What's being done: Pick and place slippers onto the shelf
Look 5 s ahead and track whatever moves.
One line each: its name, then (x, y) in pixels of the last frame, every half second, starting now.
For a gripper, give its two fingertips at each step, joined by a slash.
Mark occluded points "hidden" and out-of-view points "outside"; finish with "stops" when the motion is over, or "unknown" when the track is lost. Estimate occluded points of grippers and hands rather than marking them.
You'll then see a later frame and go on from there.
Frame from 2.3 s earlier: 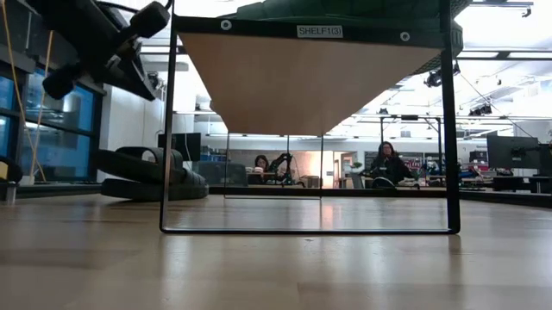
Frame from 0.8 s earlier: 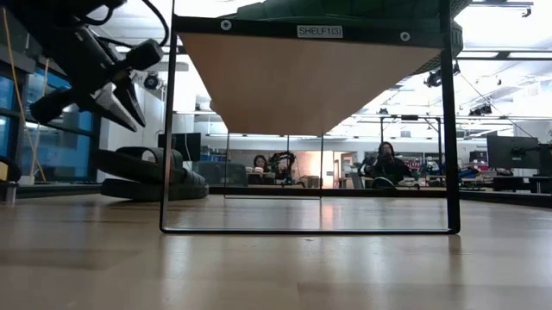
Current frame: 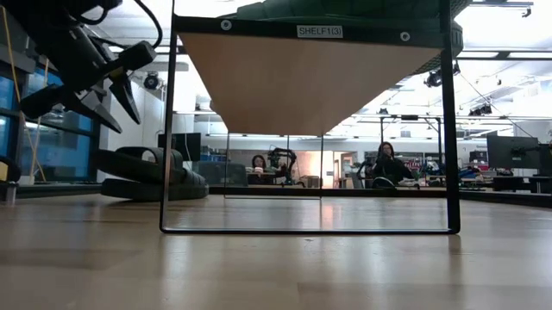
robot's left gripper: (125, 127)/(140, 120) (144, 127)/(157, 119) (147, 127)/(160, 119) (146, 128)/(159, 119) (146, 131)/(159, 123) (143, 144)/(157, 136) (141, 143)/(154, 137) (141, 143)/(154, 136) (136, 144)/(149, 138) (136, 146)/(149, 141) (135, 151)/(148, 146)

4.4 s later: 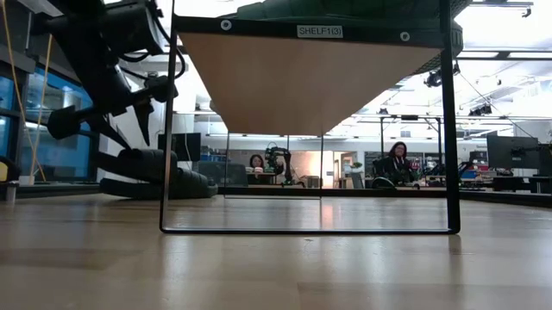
pair of black slippers: (154, 176) (155, 176) (157, 176) (158, 174) (154, 166) (146, 153) (141, 140) (143, 123) (148, 102) (158, 76) (172, 55)
robot's left gripper: (135, 146)/(149, 141) (134, 150)/(148, 145) (145, 148)/(146, 147) (146, 147)/(146, 147) (147, 131)/(147, 131) (145, 111)/(145, 111) (143, 101)/(143, 101) (139, 86)/(139, 86) (140, 65)/(140, 65) (144, 42)/(144, 42) (151, 23)/(151, 23)

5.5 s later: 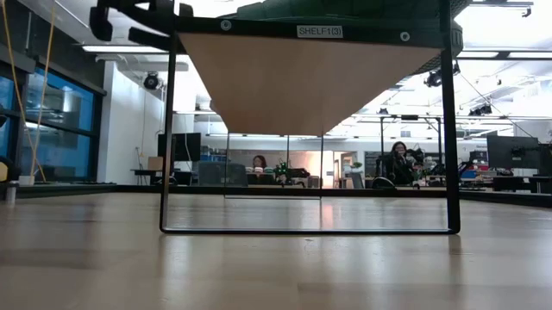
pair of black slippers: (186, 34) (195, 25) (204, 17) (217, 11) (234, 9) (245, 10) (250, 12) (255, 14) (261, 19) hidden hidden
robot's left gripper: outside outside outside outside outside outside outside outside outside outside (244, 4)/(244, 4)
robot's right gripper: outside outside/(397, 1) outside/(397, 5) outside/(396, 7) outside/(396, 7) outside/(396, 7) outside/(396, 7) outside/(396, 7) stops

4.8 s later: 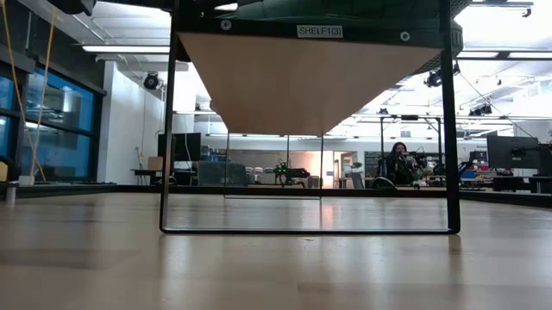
robot's left gripper: outside (247, 10)/(247, 10) (250, 18)/(250, 18) (249, 29)/(249, 29) (248, 33)/(248, 33) (248, 34)/(248, 33) (247, 39)/(249, 29) (247, 41)/(250, 26) (238, 41)/(243, 18) (235, 52)/(241, 28) (235, 44)/(240, 21)

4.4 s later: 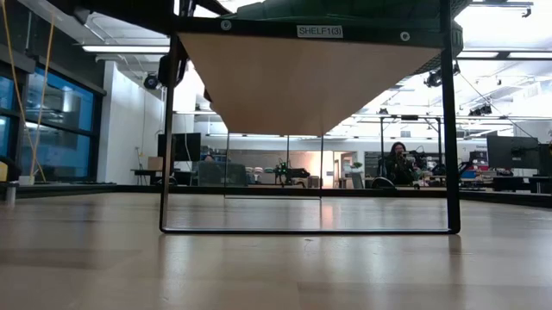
robot's left gripper: (236, 49)/(242, 25) (236, 45)/(241, 23) (224, 42)/(229, 20) (213, 23)/(216, 0) outside outside outside outside outside outside (130, 6)/(130, 6)

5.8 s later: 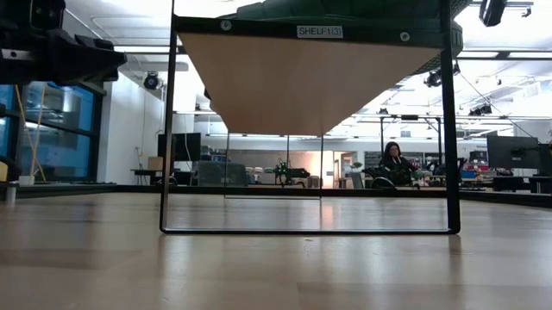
robot's right gripper: outside outside outside outside (429, 20)/(429, 20) (413, 74)/(413, 74) (413, 94)/(413, 94) stops

